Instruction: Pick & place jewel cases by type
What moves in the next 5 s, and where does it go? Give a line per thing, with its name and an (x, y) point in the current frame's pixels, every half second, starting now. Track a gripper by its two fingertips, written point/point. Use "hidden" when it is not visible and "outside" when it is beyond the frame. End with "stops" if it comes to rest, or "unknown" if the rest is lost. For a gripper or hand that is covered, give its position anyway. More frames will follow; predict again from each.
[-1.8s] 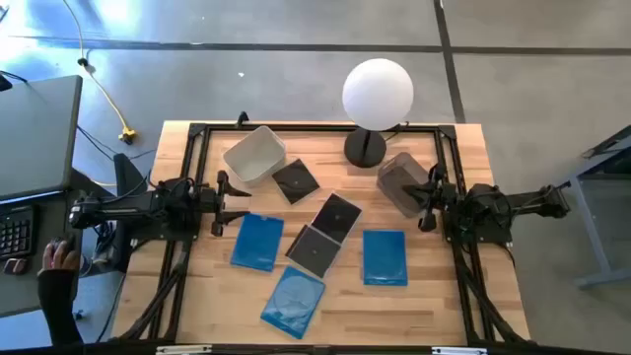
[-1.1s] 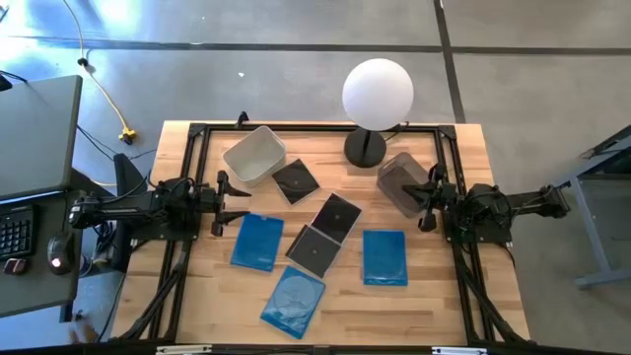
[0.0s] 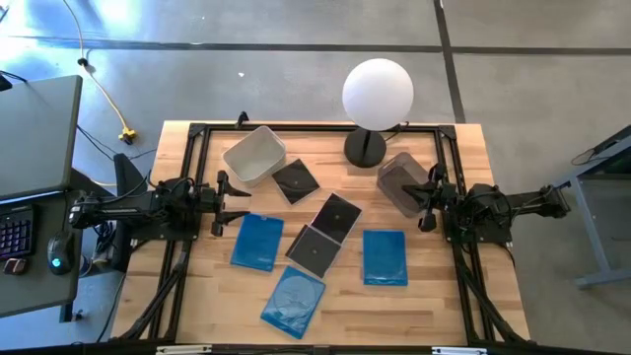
robot's left gripper: (252, 198)/(250, 213) (252, 198)/(251, 213) (251, 197)/(250, 213) (252, 200)/(249, 214) (251, 188)/(251, 200) (250, 185)/(251, 197) (250, 184)/(252, 195) (257, 184)/(260, 196) (264, 185)/(269, 198) (270, 180)/(275, 192) (271, 182)/(277, 194)
robot's right gripper: (402, 187)/(402, 187) (402, 187)/(402, 187) (402, 188)/(402, 187) (402, 188)/(402, 187) (402, 187)/(402, 187) (402, 188)/(402, 187) (402, 188)/(402, 187) (402, 188)/(402, 187) (401, 191)/(401, 191) (402, 192)/(402, 192) (359, 167)/(359, 167)

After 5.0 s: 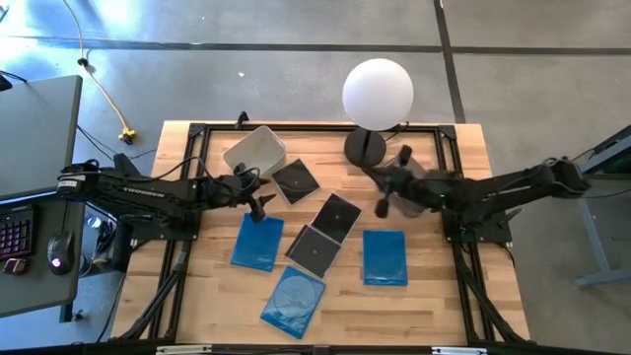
robot's left gripper: (271, 182)/(277, 194) (271, 182)/(277, 194) (271, 183)/(276, 196) (269, 189)/(272, 203) (280, 189)/(279, 202) (284, 183)/(283, 196) (283, 180)/(282, 193) (281, 183)/(281, 197) (278, 189)/(280, 202) (275, 192)/(283, 201) (278, 197)/(289, 202)
robot's right gripper: (359, 167)/(359, 167) (331, 162)/(331, 160) (319, 170)/(322, 161) (317, 172)/(319, 163) (318, 172)/(319, 162) (319, 180)/(319, 171) (321, 194)/(320, 185) (320, 203)/(319, 194) (322, 194)/(321, 184) (324, 188)/(323, 178) (323, 188)/(322, 178)

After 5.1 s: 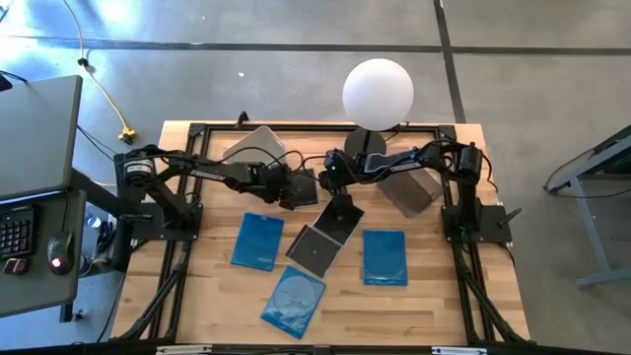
black jewel case: (299, 188) (302, 188) (306, 187) (308, 187) (309, 186) (311, 185) (314, 184) (317, 184) stops
robot's left gripper: (279, 197)/(290, 201) (282, 196)/(293, 199) (291, 196)/(301, 200) (289, 201)/(300, 203) (293, 198)/(303, 201) (293, 194)/(303, 199) (295, 191)/(304, 197) (296, 189)/(306, 195) (298, 187)/(308, 193) (304, 184)/(313, 190) (304, 187)/(313, 193)
robot's right gripper: (325, 189)/(324, 179) (327, 193)/(326, 183) (327, 196)/(326, 187) (328, 197)/(327, 188) (328, 199)/(326, 190) (328, 201)/(326, 191) (327, 200)/(326, 190) (327, 199)/(326, 189) (327, 200)/(325, 191) (325, 204)/(324, 195) (329, 203)/(331, 193)

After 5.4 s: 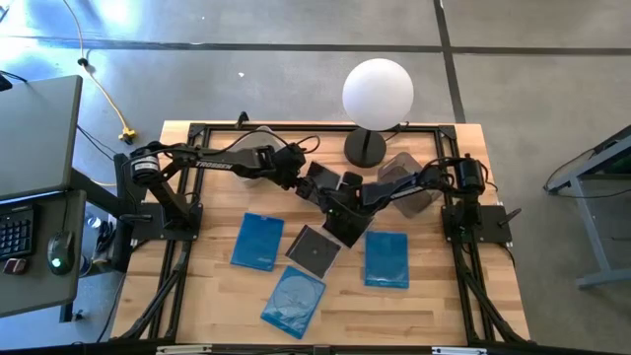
black jewel case: (318, 183) (322, 180) (323, 179) (321, 179) (317, 183) (312, 188) (311, 189) (311, 189) (313, 189) (313, 189) (304, 182)
robot's left gripper: (304, 189)/(313, 195) (313, 184)/(321, 190) (308, 187)/(317, 194) (308, 188)/(317, 194) (306, 184)/(315, 191) (302, 183)/(311, 191) (285, 191)/(294, 199) (283, 194)/(293, 197) (294, 194)/(304, 196) (299, 192)/(309, 194) (291, 184)/(300, 188)
robot's right gripper: (333, 200)/(337, 191) (335, 200)/(339, 191) (334, 196)/(339, 188) (334, 195)/(339, 186) (328, 192)/(333, 183) (318, 190)/(322, 181) (332, 188)/(335, 178) (338, 189)/(338, 180) (332, 192)/(331, 183) (330, 194)/(328, 184) (320, 190)/(319, 181)

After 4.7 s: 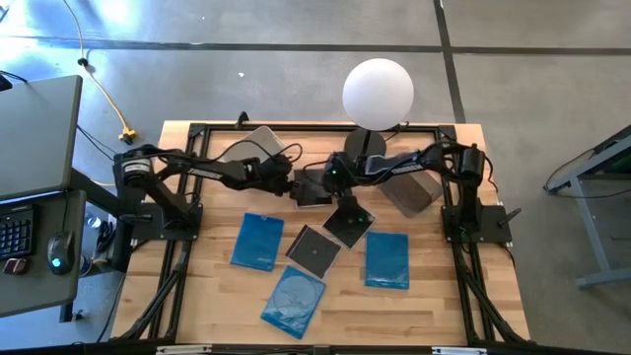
black jewel case: (314, 188) (298, 178) (278, 159) (264, 149) (258, 154) stops
robot's left gripper: (297, 189)/(307, 192) (284, 179)/(294, 183) (265, 161)/(277, 165) (260, 147)/(272, 150) (254, 147)/(266, 151) (257, 147)/(267, 153) (272, 173)/(279, 182) (278, 206)/(286, 215) (290, 227)/(298, 235) (293, 230)/(302, 236) (296, 238)/(305, 245)
robot's right gripper: (328, 193)/(327, 184) (313, 186)/(313, 176) (293, 169)/(294, 158) (277, 165)/(278, 155) (272, 159)/(274, 149) (284, 162)/(284, 151) (310, 193)/(307, 181) (340, 248)/(335, 240) (342, 276)/(335, 266) (337, 270)/(330, 260) (330, 262)/(323, 252)

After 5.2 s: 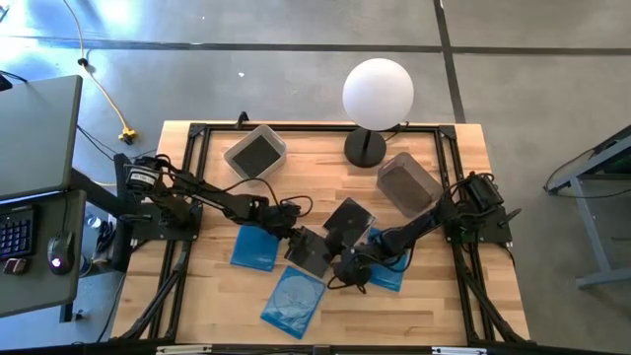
dark gray jewel case: (312, 252) (308, 242) (305, 231) (306, 227) (302, 233) (292, 235) stops
robot's left gripper: (297, 241)/(305, 247) (304, 235)/(311, 242) (294, 218)/(302, 227) (295, 211)/(303, 221) (288, 219)/(297, 228) (269, 222)/(280, 231) (261, 227)/(269, 239) (275, 246)/(276, 257) (286, 243)/(284, 258) (284, 237)/(282, 253) (284, 234)/(282, 249)
robot's right gripper: (330, 261)/(322, 252) (325, 258)/(318, 249) (322, 236)/(316, 227) (324, 230)/(319, 221) (318, 239)/(312, 231) (314, 236)/(308, 227) (320, 230)/(314, 220) (313, 213)/(311, 200) (311, 192)/(313, 180) (304, 195)/(305, 184) (299, 215)/(298, 204)

